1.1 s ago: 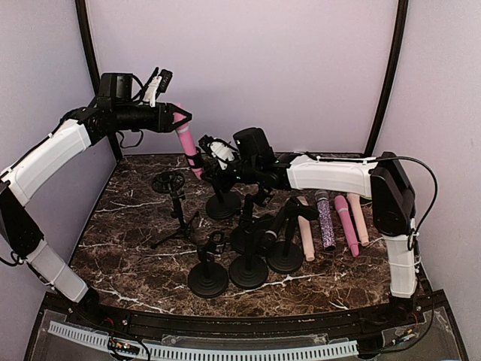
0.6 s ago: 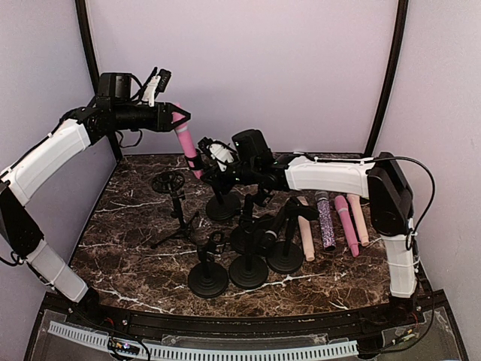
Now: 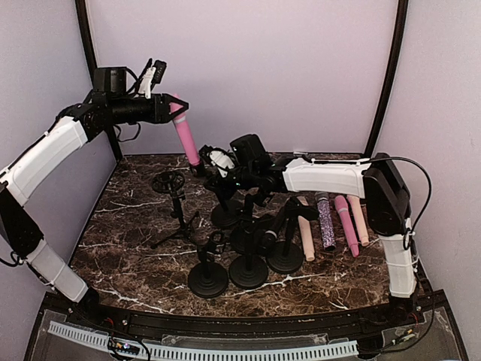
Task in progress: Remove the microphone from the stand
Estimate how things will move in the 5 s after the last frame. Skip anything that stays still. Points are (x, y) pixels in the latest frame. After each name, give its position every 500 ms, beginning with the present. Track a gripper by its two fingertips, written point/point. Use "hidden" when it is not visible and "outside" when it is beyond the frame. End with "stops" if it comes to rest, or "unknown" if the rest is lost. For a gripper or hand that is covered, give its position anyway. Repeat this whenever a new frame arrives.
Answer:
pink microphone: (185, 132) (170, 93) (151, 117) (142, 123) (139, 125) (139, 125) (141, 125) (151, 124) (163, 124) (188, 137) (219, 147)
black round-base microphone stand: (220, 201) (223, 204) (221, 201) (217, 187) (213, 179) (211, 178) (214, 191) stops
robot's left gripper: (176, 104)/(185, 105) (156, 60)/(165, 61) (143, 93)/(155, 95) (131, 106)/(144, 109) (131, 102)/(143, 106) (131, 102)/(144, 106) (131, 102)/(144, 106) (134, 99)/(147, 103) (160, 98)/(169, 102) (205, 110)/(207, 115) (206, 111)/(209, 117)
robot's right gripper: (208, 187)/(212, 182) (212, 191)/(216, 186) (209, 186)/(214, 182) (206, 172)/(211, 168) (203, 164)/(208, 161) (200, 163)/(206, 159) (198, 171)/(214, 160) (198, 172)/(218, 157) (212, 146)/(226, 132) (202, 164)/(205, 153) (206, 162)/(209, 155)

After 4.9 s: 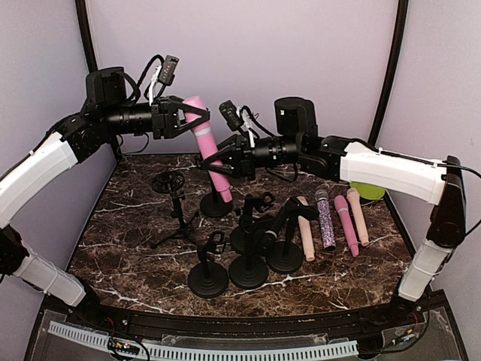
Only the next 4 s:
pink microphone: (210, 147) (288, 146) (330, 167) (337, 205) (331, 211) (325, 217) stops
glittery silver microphone: (325, 220) (325, 220) (325, 220) (325, 220) (320, 220) (314, 220) stops
robot's left gripper: (206, 112)/(208, 116) (152, 99)/(166, 102) (116, 151)/(138, 148) (101, 169)/(125, 164) (98, 177)/(123, 171) (99, 183)/(124, 177) (113, 184)/(137, 182) (101, 192)/(126, 191) (98, 193)/(123, 190)
robot's right gripper: (204, 163)/(207, 156) (278, 117)/(286, 115) (327, 189)/(335, 189) (331, 209)/(340, 210) (326, 209)/(340, 211) (326, 191)/(346, 194) (358, 171)/(379, 178) (381, 184)/(404, 193) (383, 185)/(406, 192)

